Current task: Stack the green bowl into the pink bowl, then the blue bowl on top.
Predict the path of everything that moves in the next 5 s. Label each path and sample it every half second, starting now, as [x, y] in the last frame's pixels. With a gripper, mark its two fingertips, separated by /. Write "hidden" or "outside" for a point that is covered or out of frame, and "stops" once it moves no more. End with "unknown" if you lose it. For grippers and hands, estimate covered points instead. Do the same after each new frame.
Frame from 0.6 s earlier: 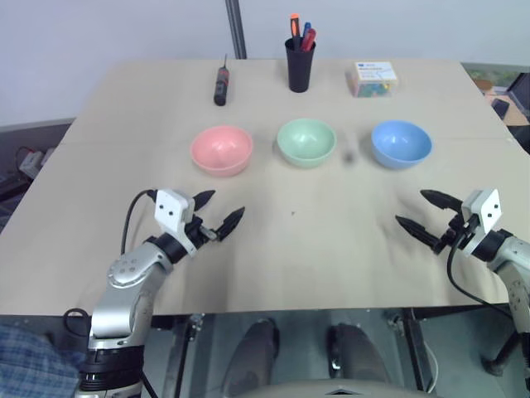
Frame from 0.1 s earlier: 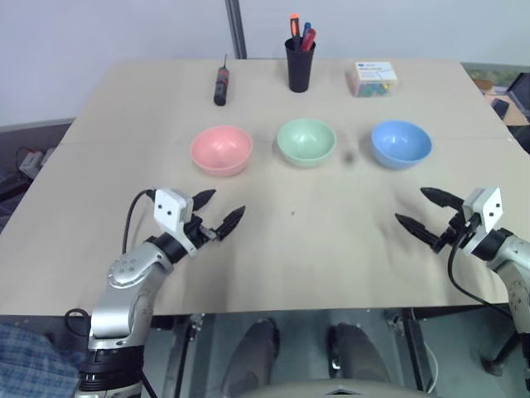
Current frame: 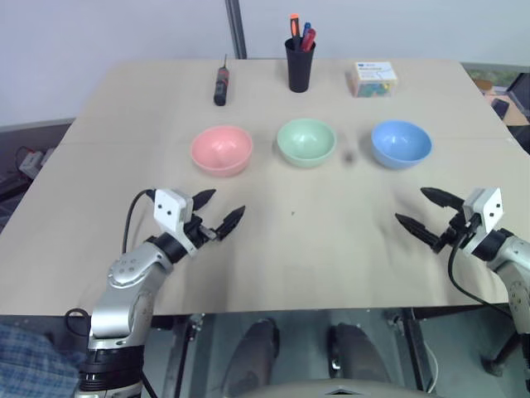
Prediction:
pink bowl: [222, 151] [222, 151] [222, 151] [230, 148] [256, 152] [293, 185] [331, 213] [344, 224] [340, 223] stops
left gripper: [216, 189]/[245, 206] [224, 177]/[250, 194] [232, 165]/[254, 181] [245, 156]/[262, 171] [264, 166]/[275, 178] [290, 200]/[294, 218] [324, 223]/[318, 250] [315, 194]/[314, 232] [254, 154]/[273, 184] [207, 157]/[236, 180] [197, 158]/[229, 180]
right gripper: [420, 189]/[395, 214] [415, 182]/[389, 209] [410, 174]/[384, 204] [415, 169]/[386, 199] [418, 172]/[389, 202] [418, 171]/[389, 201] [417, 170]/[388, 199] [405, 158]/[379, 189] [362, 137]/[343, 173] [317, 133]/[306, 166] [308, 141]/[298, 163]

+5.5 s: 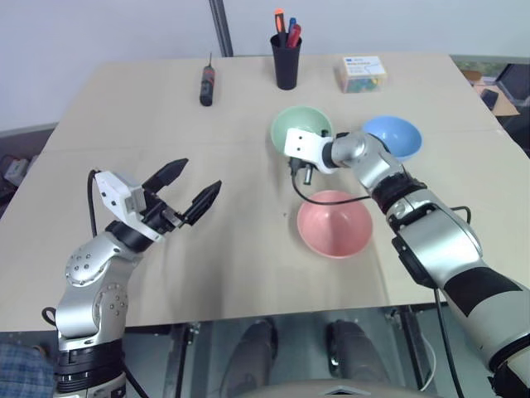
green bowl: [301, 133] [311, 134] [342, 167] [342, 195] [339, 211] [337, 223] [337, 223] [337, 223] [339, 222] stops
blue bowl: [393, 140] [393, 140] [393, 140] [393, 140] [392, 140] [393, 139] [399, 133] [374, 114] [357, 153] [348, 193] [342, 217]
left gripper: [188, 158]/[221, 181] [206, 160]/[233, 186] [237, 163]/[251, 198] [251, 156]/[264, 190] [261, 149]/[275, 183] [269, 144]/[284, 176] [272, 143]/[288, 175] [267, 150]/[282, 183] [258, 163]/[271, 196] [250, 174]/[264, 207] [240, 185]/[255, 217]
right gripper: [298, 149]/[290, 160] [308, 158]/[301, 170] [340, 198]/[337, 211] [357, 192]/[350, 208] [375, 165]/[363, 185] [389, 143]/[374, 165] [388, 147]/[378, 158] [367, 136]/[355, 148] [365, 152]/[355, 174] [374, 161]/[365, 195] [405, 171]/[395, 210]

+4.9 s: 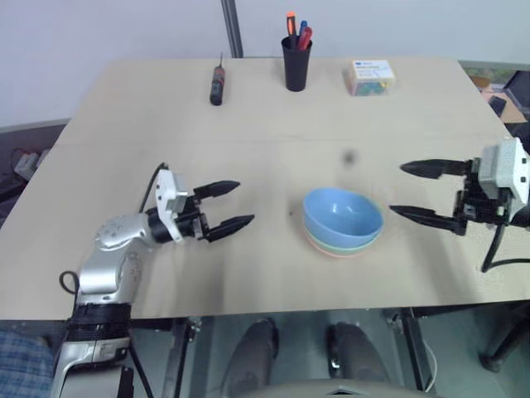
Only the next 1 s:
left gripper: [241, 183]/[255, 216] [238, 192]/[253, 224] [235, 192]/[252, 225]
right gripper: [399, 167]/[389, 207] [427, 184]/[418, 220] [426, 192]/[417, 222]

